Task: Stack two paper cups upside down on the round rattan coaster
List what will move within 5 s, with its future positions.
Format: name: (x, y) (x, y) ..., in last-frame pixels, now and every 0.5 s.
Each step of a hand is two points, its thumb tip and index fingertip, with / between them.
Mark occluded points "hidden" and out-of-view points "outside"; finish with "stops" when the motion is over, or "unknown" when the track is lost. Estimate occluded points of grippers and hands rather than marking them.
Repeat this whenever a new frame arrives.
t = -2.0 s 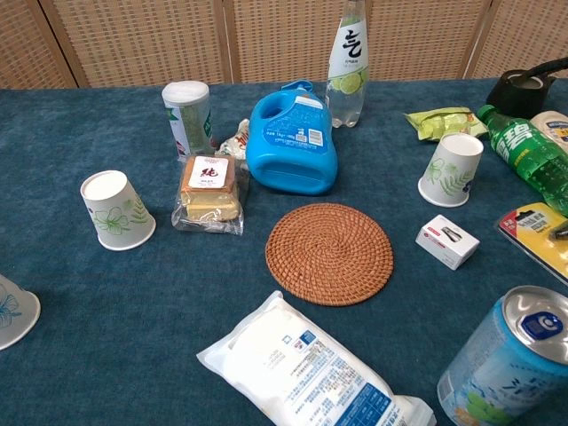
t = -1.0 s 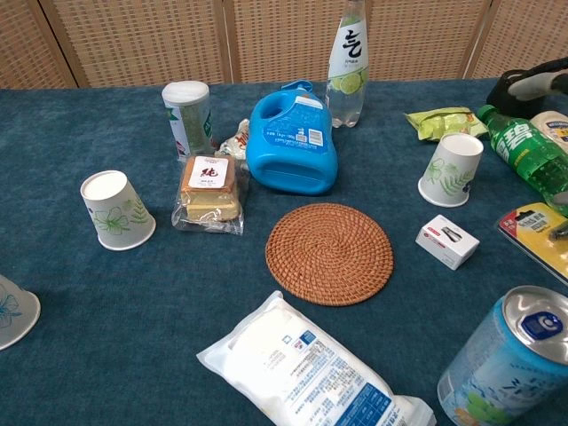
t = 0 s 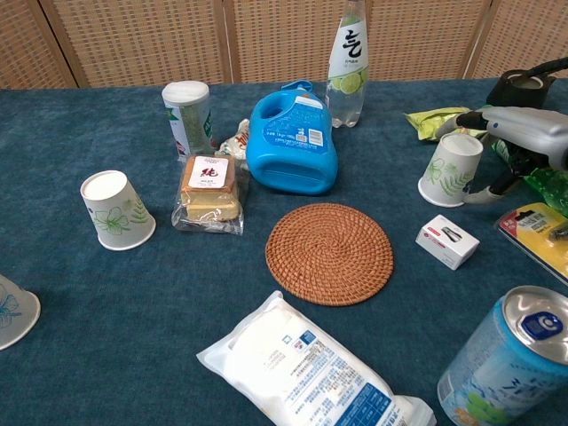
white paper cup with green floral print: (451, 170) (457, 176) (439, 164) (404, 185) (357, 209) (341, 217) (337, 224) stops
right robot hand: (462, 199)/(436, 136) (461, 196)/(443, 154) (446, 188)/(422, 140) (414, 211)/(385, 159) (368, 235)/(339, 184) (352, 241)/(321, 188) (361, 235)/(318, 164) (413, 166)/(370, 88) outside outside outside

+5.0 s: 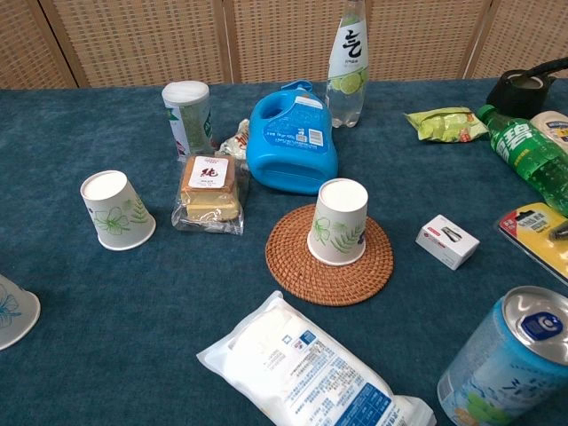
white paper cup with blue floral print: (0, 305) (0, 305) (0, 305) (0, 301) (0, 257) (23, 146) (68, 142) (73, 156) (88, 171) (112, 202) (113, 205)
left robot hand: outside outside (0, 311)/(35, 233) (0, 315)/(12, 277) (0, 271)/(12, 232) (9, 156)/(49, 122) (59, 152)/(95, 122) (67, 165)/(99, 137) (78, 174)/(112, 139) (76, 189)/(125, 122) (71, 215)/(121, 155)

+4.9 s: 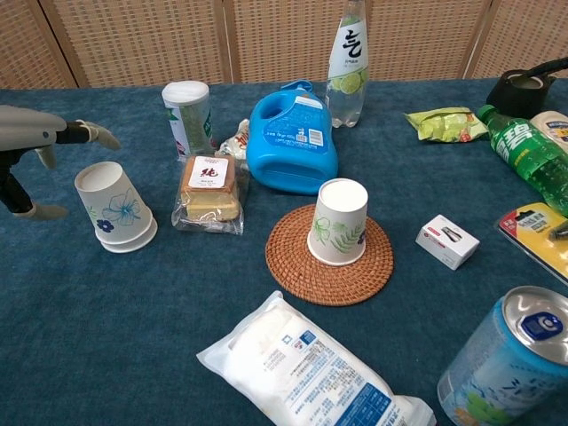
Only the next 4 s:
white paper cup with green floral print: (118, 213) (117, 214) (116, 214) (162, 169) (238, 150) (304, 154) (335, 166) (339, 178) (339, 210)
white paper cup with blue floral print: (113, 203) (114, 210) (113, 209) (158, 164) (235, 146) (301, 150) (333, 161) (339, 174) (339, 205)
left robot hand: (67, 212)/(120, 147) (83, 226)/(124, 180) (92, 219)/(121, 179) (134, 175)/(166, 131) (211, 154)/(240, 104) (279, 157)/(304, 103) (313, 168)/(336, 113) (324, 174)/(347, 123) (308, 174)/(345, 112)

